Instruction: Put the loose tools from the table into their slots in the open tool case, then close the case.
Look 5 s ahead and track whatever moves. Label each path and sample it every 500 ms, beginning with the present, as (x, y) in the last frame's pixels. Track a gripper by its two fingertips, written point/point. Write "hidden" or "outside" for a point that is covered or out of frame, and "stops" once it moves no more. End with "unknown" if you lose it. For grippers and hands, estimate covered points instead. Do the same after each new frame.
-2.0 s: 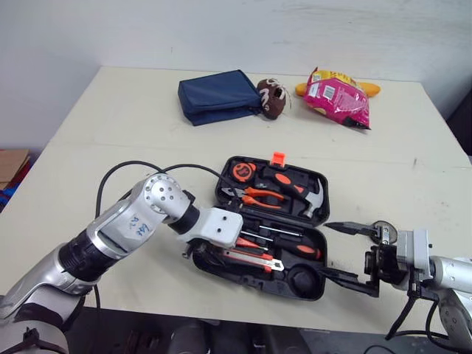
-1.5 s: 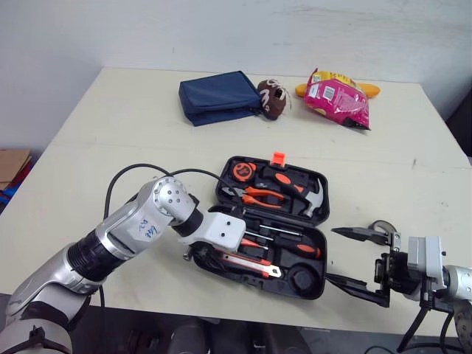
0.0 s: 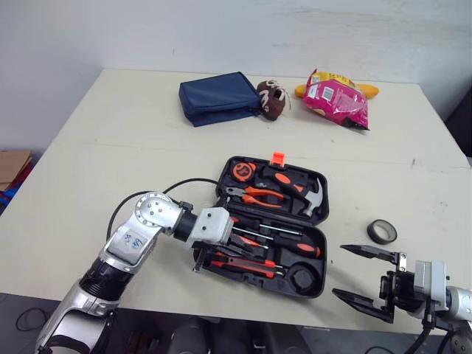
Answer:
black tape roll: (382, 232) (382, 232) (382, 232) (382, 232) (382, 232) (382, 232) (381, 233) (374, 238) (349, 251) (324, 264) (304, 274)
left gripper: (254, 255)/(255, 253) (248, 262)/(250, 259) (238, 240)/(237, 228) (199, 203)/(190, 179) (138, 195)/(117, 171) (202, 208)/(194, 172) (227, 234)/(226, 190) (237, 248)/(240, 199) (235, 258)/(240, 208) (233, 268)/(240, 217) (230, 276)/(239, 224)
right gripper: (332, 291)/(340, 246) (330, 282)/(340, 240) (352, 271)/(369, 232) (386, 260)/(412, 226) outside (401, 239)/(425, 211) (373, 254)/(383, 230) (367, 248)/(372, 240) (345, 263)/(349, 255) (324, 277)/(326, 269) (307, 290)/(307, 278)

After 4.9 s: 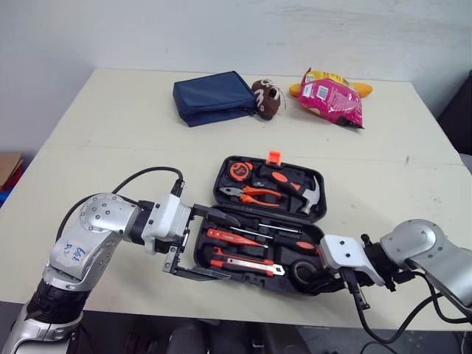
orange utility knife: (247, 265) (247, 265) (247, 265) (247, 265) (250, 265) (248, 260) (246, 255) (248, 256) (250, 256) (249, 247) (247, 233)
black tape roll: (304, 274) (307, 275) (305, 277) (305, 277) (306, 279) (304, 268) (301, 258) (304, 259) (307, 261) (305, 252) (301, 237)
black tool case: (265, 226) (265, 226) (265, 226) (265, 226) (267, 226) (262, 221) (257, 215) (259, 215) (262, 215) (262, 204) (261, 186)
left gripper: (232, 277)/(240, 224) (224, 272)/(232, 223) (221, 264)/(226, 217) (208, 232)/(204, 198) (210, 208)/(210, 199) (212, 204)/(212, 201) (215, 203)/(213, 200) (218, 195)/(217, 192) (222, 187)/(222, 184) (222, 175)/(221, 171) (219, 159)/(218, 155)
right gripper: (307, 289)/(308, 281) (308, 292)/(302, 268) (298, 282)/(297, 277) (301, 267)/(300, 263) (319, 235)/(318, 231) (312, 221)/(312, 217) (303, 211)/(303, 207) (304, 203)/(304, 200) (305, 196)/(305, 192) (306, 185)/(306, 181) (305, 173)/(305, 169)

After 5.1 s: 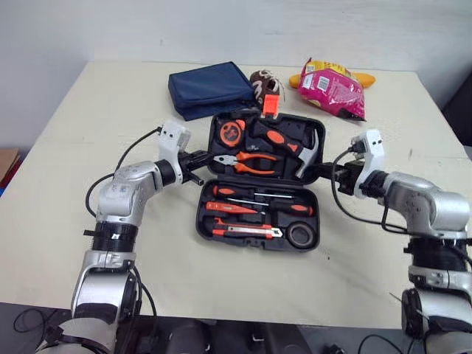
black tool case: (261, 182) (263, 197) (265, 211) (258, 216) (247, 216) (238, 215) stops
left gripper: (218, 156)/(217, 152) (192, 163)/(186, 155) (167, 170)/(155, 157) (170, 180)/(159, 169) (192, 192)/(187, 186) (213, 200)/(212, 197) (225, 188)/(225, 184) (241, 192)/(241, 188) (260, 206)/(258, 204) stops
right gripper: (305, 170)/(305, 167) (324, 205)/(326, 198) (342, 240)/(347, 229) (334, 243)/(339, 232) (309, 223)/(312, 216) (290, 208)/(291, 204) (296, 212)/(297, 208) (293, 223)/(293, 219) (282, 238)/(283, 235) (271, 237)/(271, 235) (265, 225)/(266, 222)

